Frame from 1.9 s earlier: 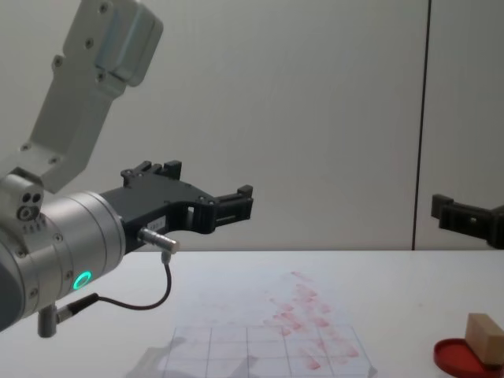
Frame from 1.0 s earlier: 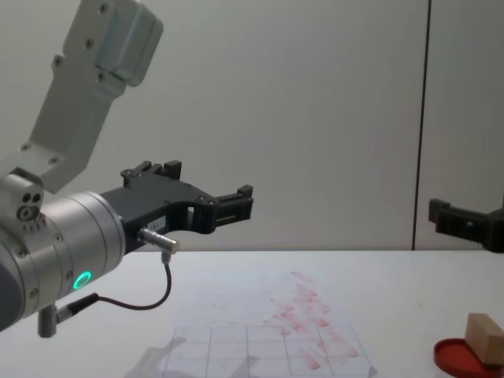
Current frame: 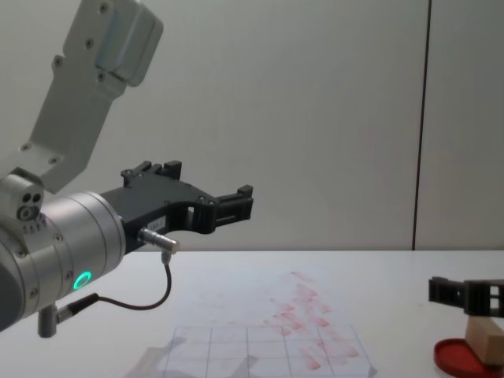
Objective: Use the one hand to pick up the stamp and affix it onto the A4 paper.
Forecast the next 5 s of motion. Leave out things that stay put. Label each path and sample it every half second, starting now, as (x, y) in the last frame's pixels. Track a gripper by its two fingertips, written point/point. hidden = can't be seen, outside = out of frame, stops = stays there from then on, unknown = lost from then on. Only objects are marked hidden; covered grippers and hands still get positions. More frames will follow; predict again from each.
wooden block stamp: (486, 339) (486, 339) (486, 339) (485, 339) (478, 341) (471, 343) (465, 346) (468, 353) (472, 350) (446, 284) (406, 253)
robot's right gripper: (433, 285)/outside (444, 306)/outside (464, 320)/(497, 321) (471, 326)/(489, 326) (463, 317)/(481, 317) (452, 321)/(470, 321) (451, 336)/(468, 337) (454, 350)/(472, 351) (457, 350)/(475, 350) (441, 271)/(459, 270) (395, 236)/(412, 235)

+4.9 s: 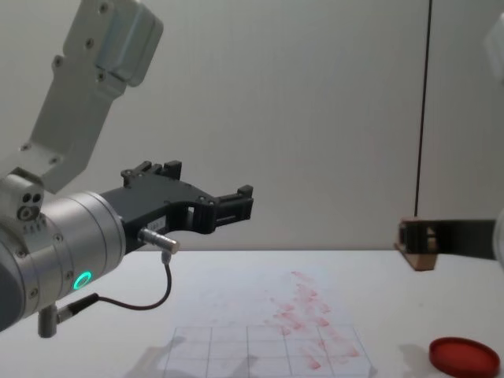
wooden block stamp: (416, 243) (367, 291) (325, 332) (312, 342) (312, 346) (314, 345) (321, 338) (353, 298) (399, 240) (440, 252) (468, 312)
round red ink pad: (464, 358) (464, 358) (463, 359) (459, 364) (461, 368) (462, 366) (468, 358) (470, 355) (466, 357) stops
robot's right gripper: (406, 232)/(423, 231) (349, 283)/(365, 281) (309, 325)/(325, 324) (298, 344)/(314, 343) (300, 358)/(315, 356) (301, 363)/(316, 359) (307, 355)/(322, 351) (319, 282)/(335, 279) (374, 217)/(390, 217) (424, 249)/(441, 249) (453, 314)/(470, 314)

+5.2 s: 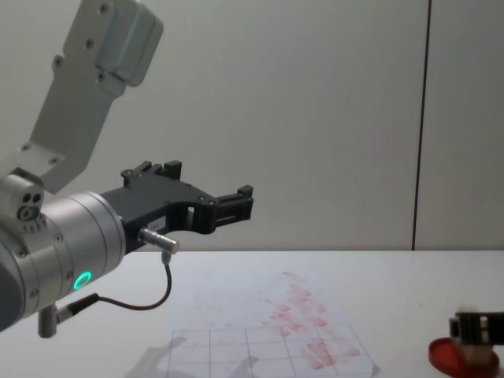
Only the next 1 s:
robot's right gripper: (453, 328)/(473, 328) (426, 315)/(480, 315) (412, 260)/(487, 255)

